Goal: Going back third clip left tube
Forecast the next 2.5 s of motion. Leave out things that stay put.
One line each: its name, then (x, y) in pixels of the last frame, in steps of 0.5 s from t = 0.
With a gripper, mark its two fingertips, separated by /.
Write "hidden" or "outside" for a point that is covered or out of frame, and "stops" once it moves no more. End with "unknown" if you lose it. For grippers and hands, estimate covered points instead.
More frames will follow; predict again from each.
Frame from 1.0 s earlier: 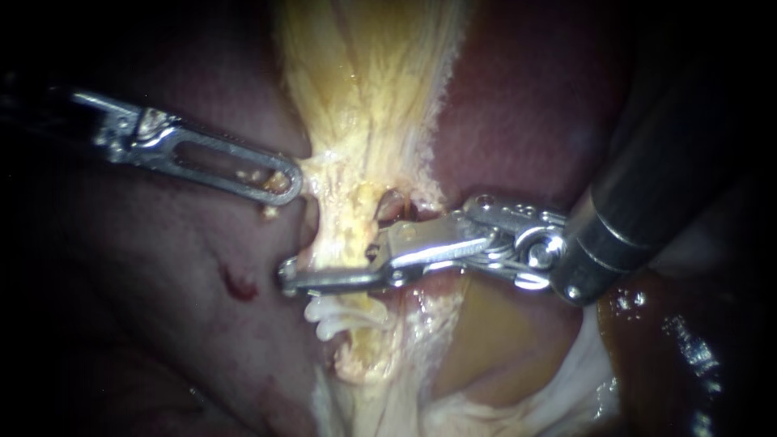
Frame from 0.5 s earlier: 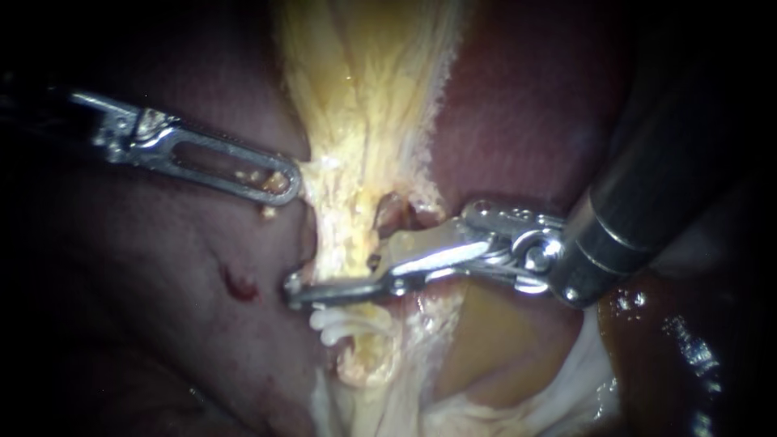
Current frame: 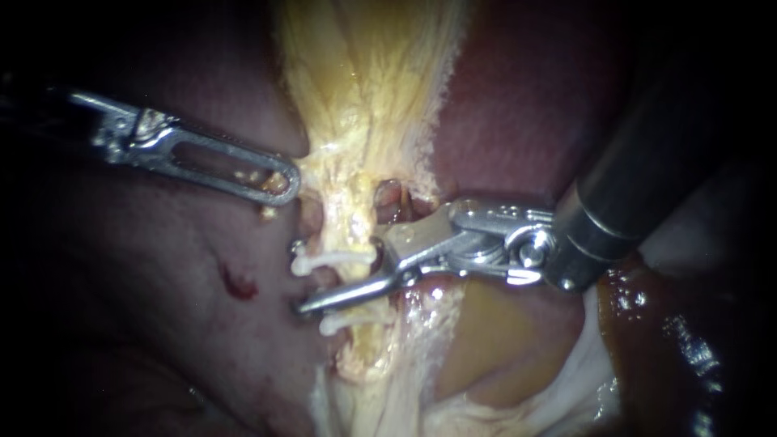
white plastic clip: (333, 260) (345, 242) (335, 255) (339, 255) (353, 255) (358, 252)
yellowish tube (cystic duct): (354, 269) (362, 263) (357, 269) (359, 269) (370, 269) (374, 268)
left gripper: (299, 183)/(295, 191) (297, 185)/(294, 192) (295, 185)/(291, 192) (305, 186)/(301, 193) (342, 195)/(338, 204) (353, 189)/(348, 199)
right gripper: (294, 248)/(297, 308) (333, 214)/(331, 285) (433, 198)/(441, 276) (473, 201)/(479, 281) stops

